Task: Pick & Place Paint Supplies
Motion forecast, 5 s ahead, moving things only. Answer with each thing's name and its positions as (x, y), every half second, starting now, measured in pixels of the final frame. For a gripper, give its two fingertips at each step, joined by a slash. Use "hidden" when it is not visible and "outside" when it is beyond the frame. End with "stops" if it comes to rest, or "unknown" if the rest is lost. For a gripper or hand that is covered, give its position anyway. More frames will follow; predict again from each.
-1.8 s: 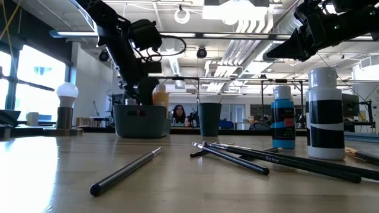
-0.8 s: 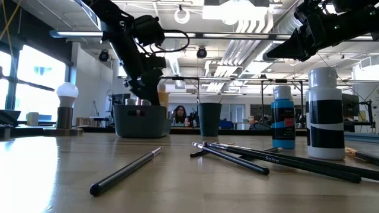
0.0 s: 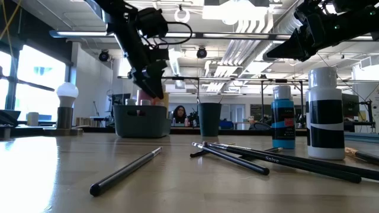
robot's left gripper: (155, 97)/(162, 98) (161, 83)/(168, 84) (163, 84)/(169, 83) (166, 84)/(166, 84) (169, 81)/(169, 81) (162, 60)/(162, 60) (123, 30)/(123, 30) (104, 54)/(104, 54) (103, 60)/(103, 60) stops
robot's right gripper: (267, 55)/(267, 55) (267, 55)/(267, 55) (267, 55)/(267, 55) (267, 55)/(267, 55) (267, 55)/(267, 55) (267, 55)/(267, 55) (267, 54)/(267, 54) (266, 51)/(266, 51) (264, 46)/(264, 47) (264, 49)/(264, 49) (263, 49)/(263, 49)

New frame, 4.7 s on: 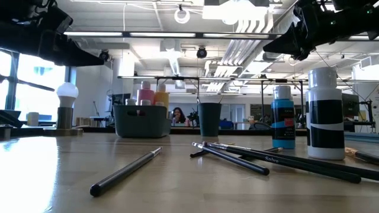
robot's left gripper: (104, 63)/(104, 63) (105, 61)/(105, 61) (104, 63)/(104, 63) (104, 65)/(104, 65) (104, 66)/(104, 66) (103, 69)/(103, 69) (101, 73)/(101, 73) (101, 74)/(101, 74) (100, 76)/(100, 76) (98, 79)/(98, 79) (95, 86)/(95, 86)
robot's right gripper: (263, 49)/(263, 49) (263, 50)/(263, 50) (260, 48)/(260, 48) (253, 36)/(253, 36) (271, 34)/(271, 34) (279, 31)/(279, 31) (299, 2)/(299, 3) (313, 50)/(313, 51) (326, 55)/(326, 55) (347, 42)/(347, 42) (341, 53)/(341, 53)

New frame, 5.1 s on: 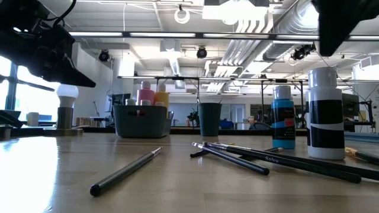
white paint bottle with black label: (326, 114) (326, 114) (326, 114) (325, 114) (324, 114) (325, 114) (326, 114) (324, 114) (324, 114) (298, 94) (249, 84)
robot's right gripper: (324, 57)/(324, 58) (319, 58)/(330, 67) (321, 75)/(330, 81) (305, 75)/(314, 81) (306, 76)/(314, 82) (317, 89)/(323, 93) (324, 89)/(327, 92) (322, 88)/(325, 92) (323, 88)/(326, 92) (299, 70)/(304, 76) (248, 62)/(253, 69)

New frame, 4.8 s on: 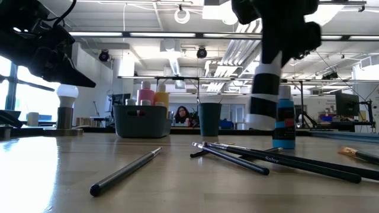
white paint bottle with black label: (266, 87) (224, 79) (214, 83) (215, 95) (218, 104) (224, 108) (230, 112) (231, 115) (233, 117) stops
robot's right gripper: (266, 64)/(271, 72) (228, 59)/(233, 66) (218, 70)/(222, 74) (215, 80)/(219, 83) (219, 96)/(223, 98) (228, 97)/(232, 99) (230, 98)/(234, 100) (236, 104)/(240, 105) (232, 103)/(238, 105) (228, 93)/(235, 98) (252, 59)/(260, 66)

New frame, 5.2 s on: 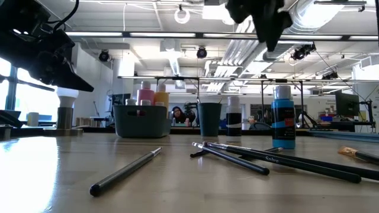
robot's right gripper: (267, 43)/(275, 50) (280, 30)/(293, 36) (312, 54)/(334, 52) (318, 83)/(340, 85) (330, 124)/(349, 126) (329, 137)/(348, 139) (332, 140)/(351, 142) (329, 140)/(347, 142) (327, 139)/(344, 142) (314, 138)/(327, 141) (304, 137)/(310, 138)

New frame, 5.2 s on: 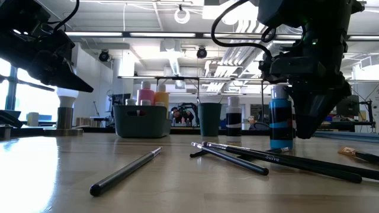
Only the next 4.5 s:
blue paint bottle: (281, 118) (272, 118) (258, 119) (243, 119) (235, 119) (232, 119) (229, 119) stops
white paint bottle with dark label: (287, 120) (287, 120) (286, 120) (285, 120) (285, 120) (284, 120) (284, 120) (284, 120) (284, 120) (274, 120)
robot's right gripper: (302, 137)/(305, 137) (286, 134)/(286, 134) (267, 146)/(267, 146) (253, 141)/(253, 141) (239, 136)/(239, 136) (254, 136)/(254, 136) (305, 120)/(305, 120) (301, 116)/(301, 116) (304, 128)/(304, 128) (287, 128)/(287, 128)

